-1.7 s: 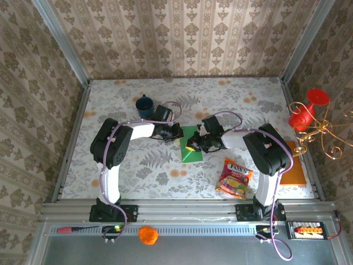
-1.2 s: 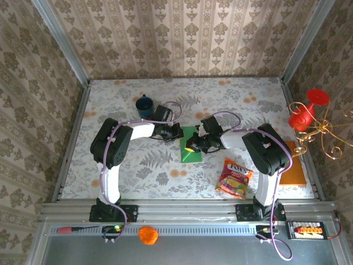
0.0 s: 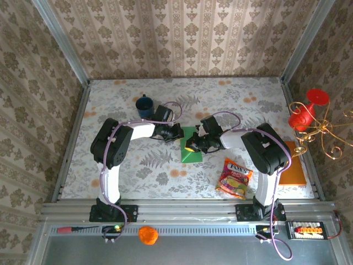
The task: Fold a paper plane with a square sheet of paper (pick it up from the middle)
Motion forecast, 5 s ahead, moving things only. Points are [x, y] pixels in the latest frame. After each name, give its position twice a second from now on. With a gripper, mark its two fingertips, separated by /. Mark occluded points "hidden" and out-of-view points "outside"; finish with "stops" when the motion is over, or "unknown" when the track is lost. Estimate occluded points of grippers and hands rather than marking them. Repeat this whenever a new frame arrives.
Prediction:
robot's left gripper: [183, 137]/[184, 137] [183, 137]/[184, 137] [183, 137]/[184, 137] [183, 137]/[184, 137] [180, 135]/[181, 134] [176, 135]/[176, 135] [183, 142]/[183, 142] [183, 147]/[183, 147] stops
robot's right gripper: [186, 147]/[186, 147] [186, 147]/[186, 147] [186, 147]/[186, 147] [186, 147]/[186, 147] [184, 146]/[187, 148] [185, 146]/[188, 148] [188, 148]/[188, 148] [188, 148]/[188, 148] [189, 143]/[189, 143] [192, 145]/[192, 145] [196, 145]/[196, 145]

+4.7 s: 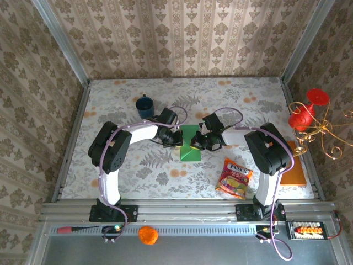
robot's left gripper: [181, 145]/[181, 145] [181, 145]/[181, 145] [181, 145]/[181, 145] [181, 145]/[181, 145] [181, 144]/[181, 144] [185, 150]/[185, 150] [188, 152]/[188, 152] [186, 155]/[186, 155] [186, 156]/[186, 156] [182, 160]/[182, 160] [180, 155]/[180, 155]
robot's right gripper: [192, 145]/[192, 145] [204, 142]/[204, 142] [190, 142]/[190, 142] [190, 146]/[190, 146] stops

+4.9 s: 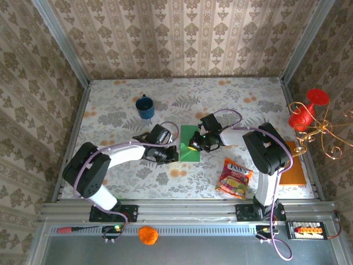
robot's left gripper: [178, 160]/[178, 160] [184, 154]/[184, 154] [183, 153]/[184, 153] [182, 152]/[183, 152] [182, 153]/[182, 153] [182, 153]/[183, 153] [183, 153]/[183, 153] [182, 155]/[182, 155] [181, 154]/[182, 154] [182, 139]/[185, 138] [180, 139]/[183, 137]
robot's right gripper: [191, 146]/[191, 146] [190, 144]/[190, 144] [190, 144]/[190, 144] [190, 144]/[190, 144] [188, 139]/[188, 139] [188, 149]/[188, 149] [188, 149]/[189, 149] [195, 143]/[195, 143] [202, 134]/[203, 134] [198, 143]/[203, 146] [192, 143]/[197, 147]

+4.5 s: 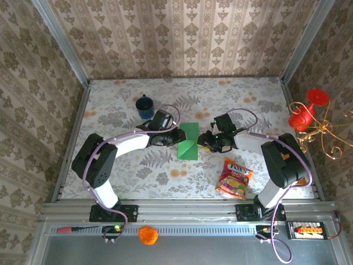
green paper sheet: [188, 141] [188, 141] [187, 141] [187, 141] [185, 135] [178, 119] [171, 107] [171, 107] [169, 110] [166, 114] [165, 121]
robot's left gripper: [182, 139]/[185, 138] [180, 139]/[183, 137] [180, 140]/[183, 138] [178, 141]/[181, 140] [171, 137]/[174, 135] [153, 127]/[163, 119] [161, 119]/[168, 112] [164, 113]/[167, 109] [166, 113]/[166, 112] [161, 115]/[162, 114] [161, 126]/[162, 126]
robot's right gripper: [198, 143]/[203, 146] [192, 143]/[197, 147] [189, 144]/[192, 147] [186, 144]/[188, 146] [186, 142]/[186, 142] [176, 117]/[176, 117] [169, 111]/[169, 111] [169, 113]/[170, 113] [170, 112]/[170, 113] [182, 113]/[185, 116] [204, 107]/[211, 110]

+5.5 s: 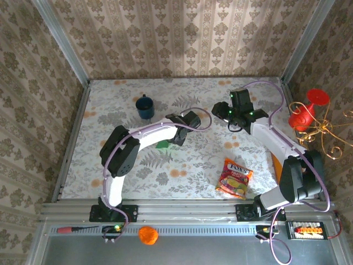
green paper sheet: [172, 135] [174, 136] [173, 136] [173, 136] [176, 141] [177, 141] [179, 140] [180, 140] stops
robot's left gripper: [169, 135]/[172, 136] [171, 138]/[181, 138] [140, 135]/[154, 129] [138, 138]/[153, 130] [140, 140]/[155, 132] [155, 145]/[168, 138] [166, 149]/[174, 145] [171, 146]/[176, 143] [172, 140]/[175, 138] stops
robot's right gripper: [216, 109]/[223, 113] [214, 110]/[221, 114] [181, 140]/[186, 141] [170, 143]/[172, 144] [177, 149]/[178, 149] [183, 140]/[186, 141] [185, 141]/[188, 142] [186, 140]/[189, 141] [186, 140]/[188, 141] [186, 142]/[190, 143] [186, 130]/[195, 130]

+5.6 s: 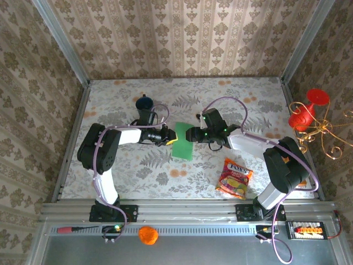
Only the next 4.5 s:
green paper sheet: [184, 141] [181, 139] [175, 137] [176, 138] [176, 138] [175, 141] [174, 145] [174, 148] stops
robot's left gripper: [176, 140]/[178, 139] [175, 137]/[175, 137] [170, 135]/[170, 135] [170, 136]/[170, 136] [170, 136]/[170, 136] [170, 136]/[170, 136] [157, 135]/[162, 130] [175, 138]/[180, 136] [176, 142]/[178, 141] [176, 142]/[178, 141]
robot's right gripper: [188, 135]/[197, 135] [185, 141]/[194, 137] [174, 154]/[180, 144] [174, 155]/[179, 145] [173, 150]/[177, 144] [174, 149]/[176, 145] [175, 152]/[175, 152] [174, 161]/[175, 161] [176, 159]/[176, 159] [181, 155]/[182, 154]

